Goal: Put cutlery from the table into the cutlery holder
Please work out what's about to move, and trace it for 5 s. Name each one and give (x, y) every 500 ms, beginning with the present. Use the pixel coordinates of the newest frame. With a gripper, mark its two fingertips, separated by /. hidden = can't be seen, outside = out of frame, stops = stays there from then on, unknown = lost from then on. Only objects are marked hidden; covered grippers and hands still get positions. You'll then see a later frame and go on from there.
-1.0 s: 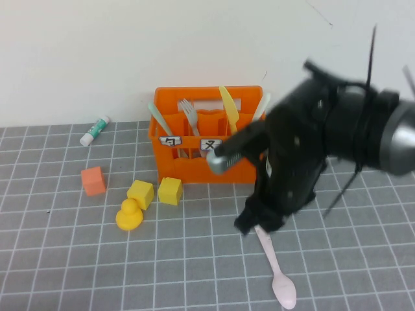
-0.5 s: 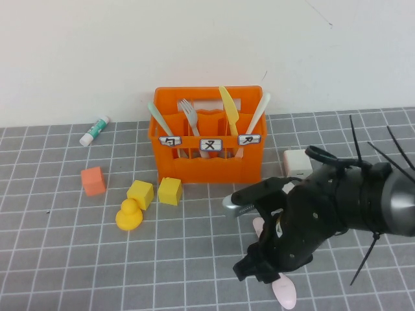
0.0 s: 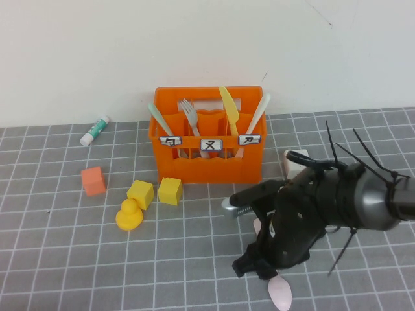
pink plastic spoon: (270, 268) (275, 265) (273, 258) (198, 125) (165, 75) (165, 88) (174, 110) (182, 128) stops
robot's right gripper: (259, 272)/(276, 263) (267, 254)/(284, 246) (261, 247)/(268, 243) (190, 122)/(197, 119) (158, 56)/(166, 52) (150, 89)/(157, 85) (150, 89)/(169, 78) (183, 46)/(197, 36) (282, 120)/(294, 106) (391, 169)/(408, 156) outside

